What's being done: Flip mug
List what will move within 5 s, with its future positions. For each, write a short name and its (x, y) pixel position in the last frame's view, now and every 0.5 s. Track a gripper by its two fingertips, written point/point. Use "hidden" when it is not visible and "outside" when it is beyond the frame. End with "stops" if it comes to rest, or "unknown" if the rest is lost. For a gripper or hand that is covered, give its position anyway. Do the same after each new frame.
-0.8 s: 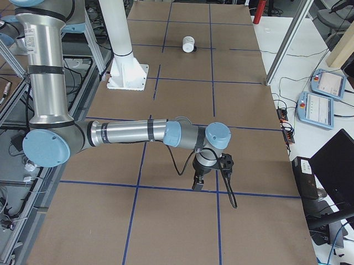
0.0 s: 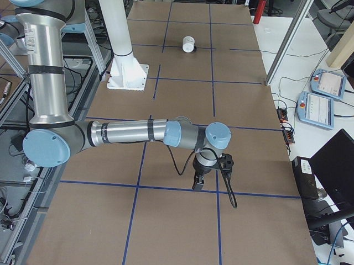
white mug: (189, 44) (189, 44) (189, 44) (189, 44) (189, 44) (189, 45) (189, 45) (193, 46) (197, 48) (200, 55) (201, 66)
left gripper: outside outside (195, 25)/(195, 23) (192, 30)/(192, 28) (188, 36)/(189, 33) (188, 39)/(189, 36) (190, 42)/(190, 39) (194, 43)/(193, 40) (198, 46)/(196, 43) (203, 56)/(200, 53) (204, 68)/(202, 65)

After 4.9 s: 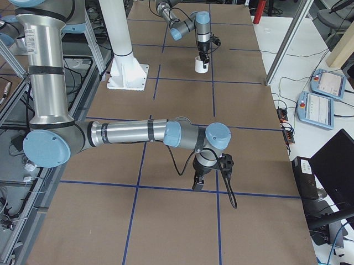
white mug: (202, 65) (196, 71) (192, 74) stops
left gripper: (205, 67)/(203, 64) (199, 74)/(198, 70) (198, 69)/(197, 66) (202, 47)/(202, 44) (206, 26)/(207, 23) outside outside outside outside outside outside

